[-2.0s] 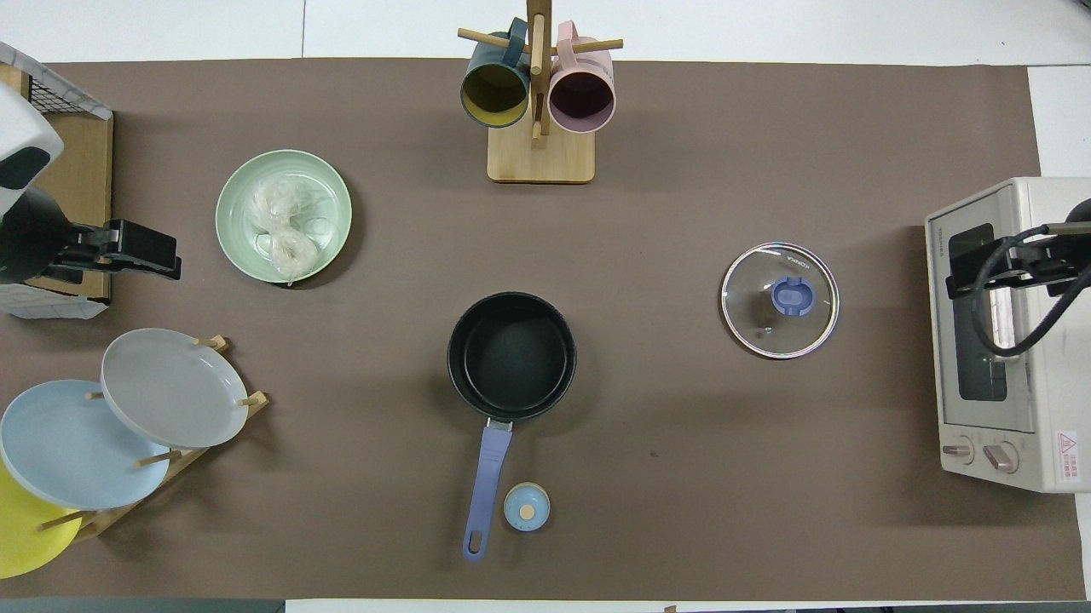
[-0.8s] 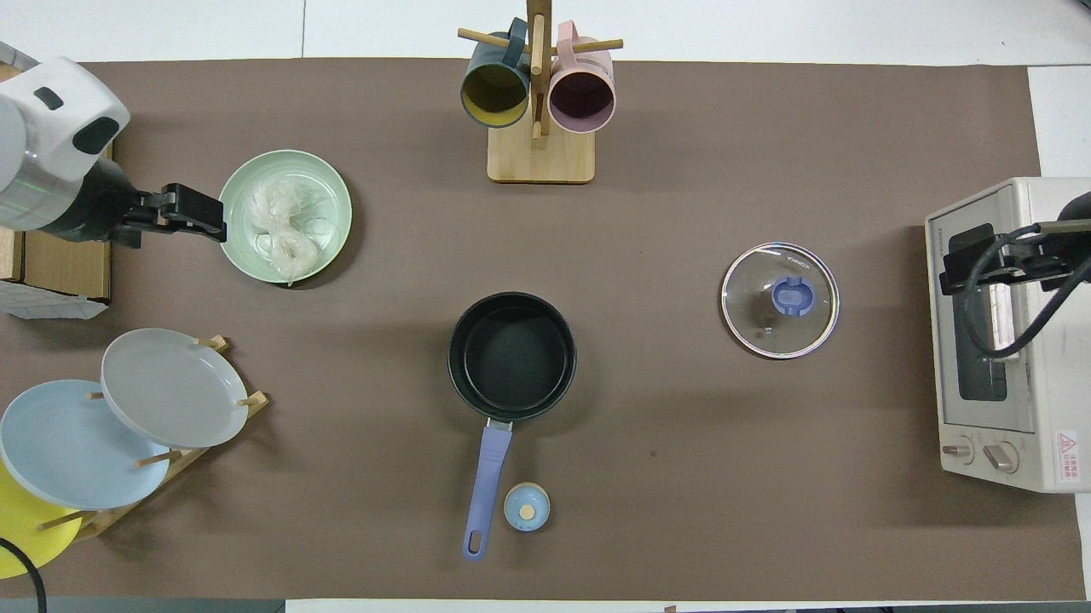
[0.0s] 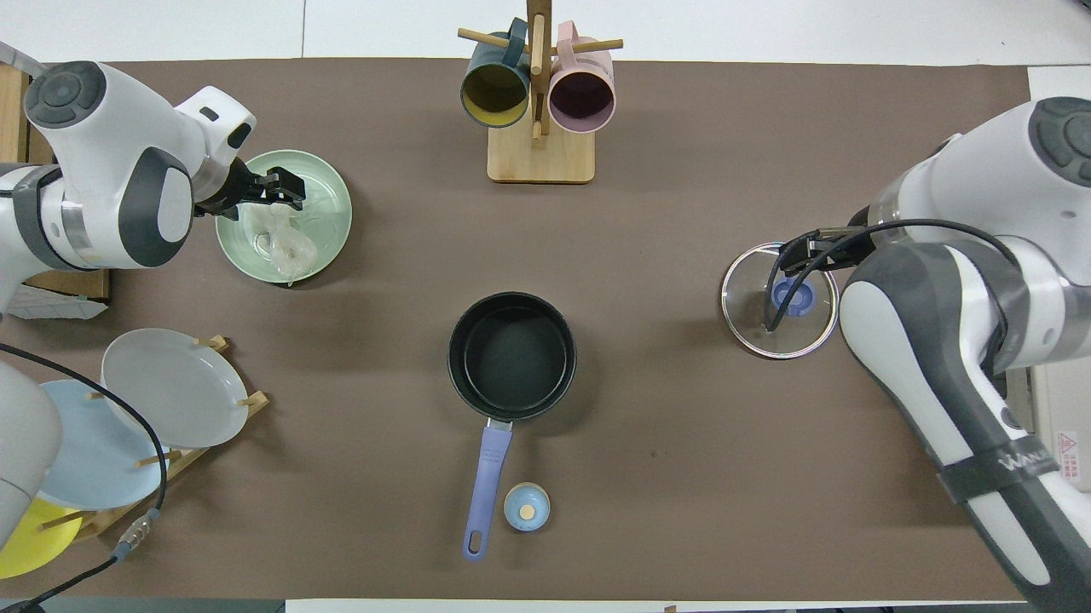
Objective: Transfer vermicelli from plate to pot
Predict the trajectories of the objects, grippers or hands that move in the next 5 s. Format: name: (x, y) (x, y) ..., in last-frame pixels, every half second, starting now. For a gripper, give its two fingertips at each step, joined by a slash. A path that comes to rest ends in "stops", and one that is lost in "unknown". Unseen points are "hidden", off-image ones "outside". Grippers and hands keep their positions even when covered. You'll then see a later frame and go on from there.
white vermicelli bundle: (285, 225) (285, 228) (283, 233) (289, 243) (436, 336) (518, 398) (524, 395) (528, 388) (526, 381) (512, 372) (507, 360)
glass lid with blue knob: (779, 300) (779, 300) (779, 300) (779, 300) (779, 300) (779, 300) (782, 299) (775, 294) (761, 288) (743, 287) (700, 294)
robot's left gripper: (293, 200)/(233, 210) (293, 208)/(249, 213) (279, 204)/(262, 205) (277, 205)/(259, 210) (410, 285)/(390, 292) (498, 356)/(481, 362) (506, 357)/(491, 363) (514, 350)/(500, 356) (513, 346)/(499, 351) (502, 338)/(487, 342) (448, 297)/(373, 323)
robot's right gripper: (862, 266)/(791, 267) (833, 283)/(769, 283) (817, 284)/(757, 289) (811, 289)/(753, 299) (814, 288)/(757, 300) (809, 289)/(761, 300) (799, 294)/(769, 301) (800, 285)/(772, 292) (780, 280)/(747, 288) (764, 279)/(731, 288) (728, 284)/(693, 291)

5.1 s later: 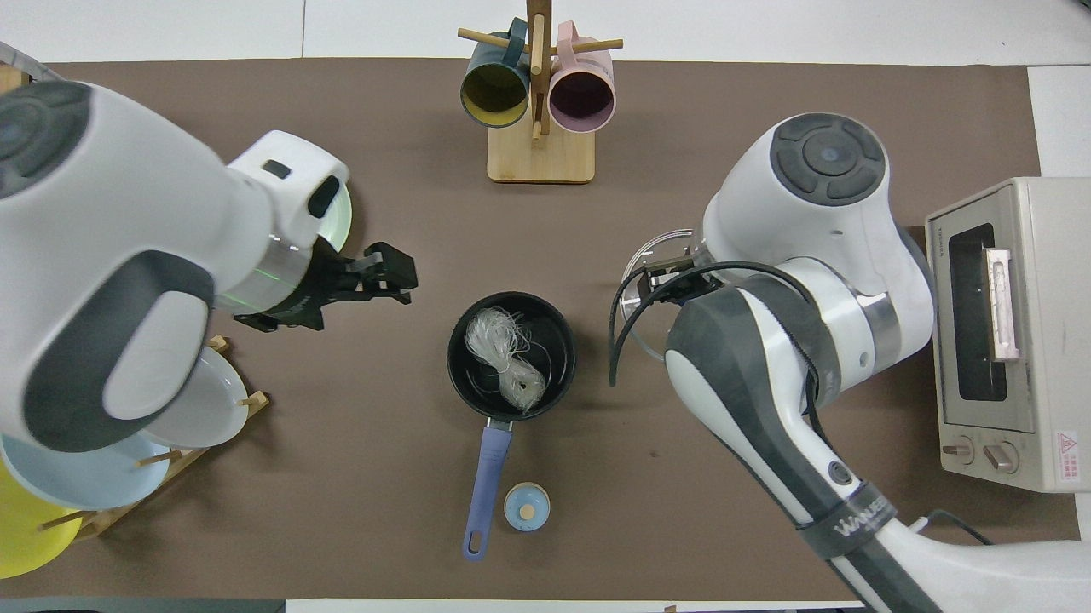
glass lid with blue knob: (685, 296) (582, 330) hidden hidden hidden hidden hidden hidden hidden (513, 354) (513, 354)
robot's left gripper: (400, 291)/(321, 316) (181, 280)/(97, 287) (164, 282)/(76, 285) (173, 280)/(79, 277) stops
robot's right gripper: (707, 292)/(671, 297) (606, 330)/(568, 330) (532, 348)/(497, 346) (530, 335)/(495, 332) (524, 340)/(489, 336) (523, 344)/(489, 340) (525, 344)/(490, 340) (523, 347)/(488, 342) (530, 351)/(495, 345) stops

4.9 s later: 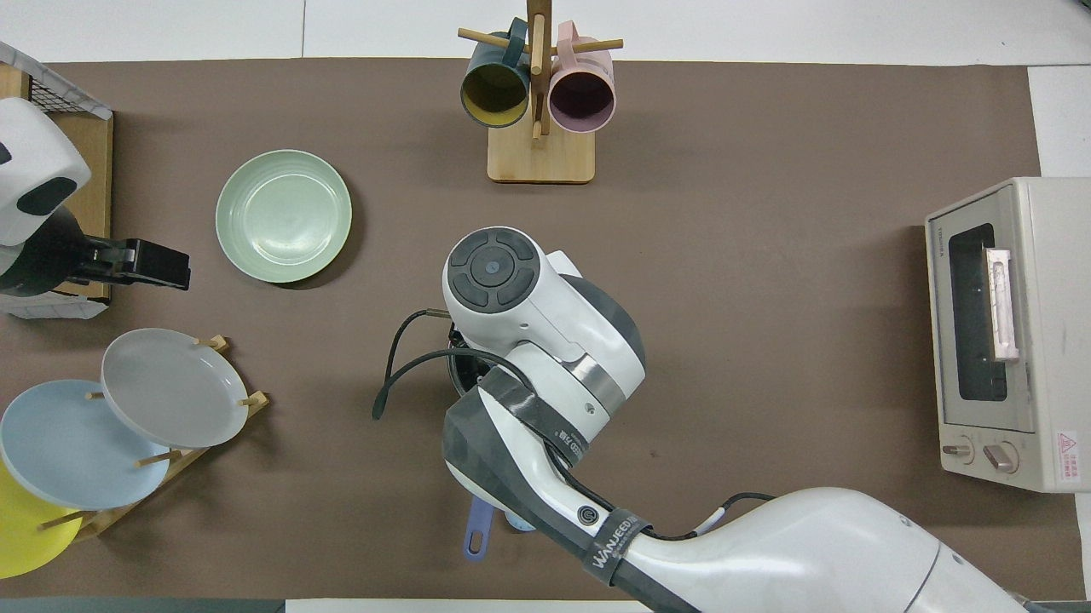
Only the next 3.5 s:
robot's right gripper: (532, 356)/(497, 349) (539, 356)/(485, 344) (598, 305)/(528, 296) (780, 270)/(699, 265) (960, 269)/(868, 267) (993, 301)/(903, 301) (1009, 290)/(920, 290) (1037, 288)/(948, 285)

